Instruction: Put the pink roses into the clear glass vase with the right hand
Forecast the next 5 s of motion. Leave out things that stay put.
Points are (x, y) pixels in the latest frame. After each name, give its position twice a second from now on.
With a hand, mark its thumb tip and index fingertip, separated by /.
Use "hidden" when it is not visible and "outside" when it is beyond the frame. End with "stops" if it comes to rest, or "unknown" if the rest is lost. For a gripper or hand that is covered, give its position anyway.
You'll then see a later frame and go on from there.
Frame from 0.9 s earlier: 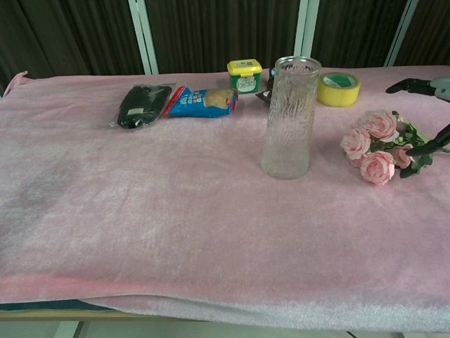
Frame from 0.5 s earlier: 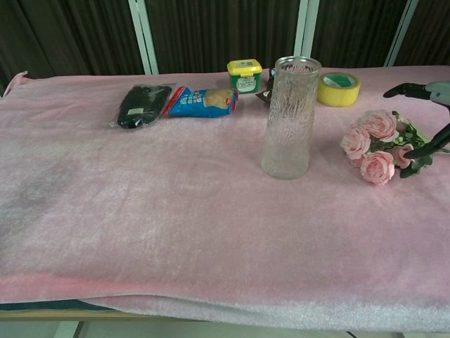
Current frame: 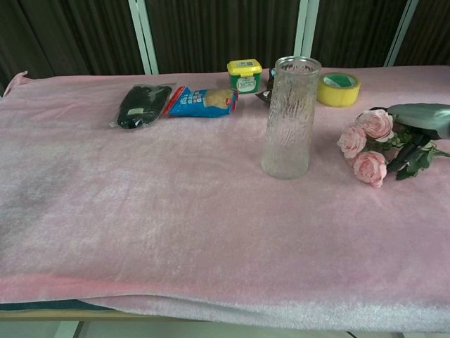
pink rose bouquet: (387, 147) (389, 133) (399, 67) (363, 32) (321, 13) (292, 11) (279, 16) (281, 24) (291, 36) (290, 41) (290, 42)
right robot hand: (387, 168)/(367, 113) (383, 152)/(371, 107) (387, 94)/(394, 42) outside outside outside outside outside (261, 9)/(284, 2) (274, 27)/(295, 4) (333, 45)/(351, 8)

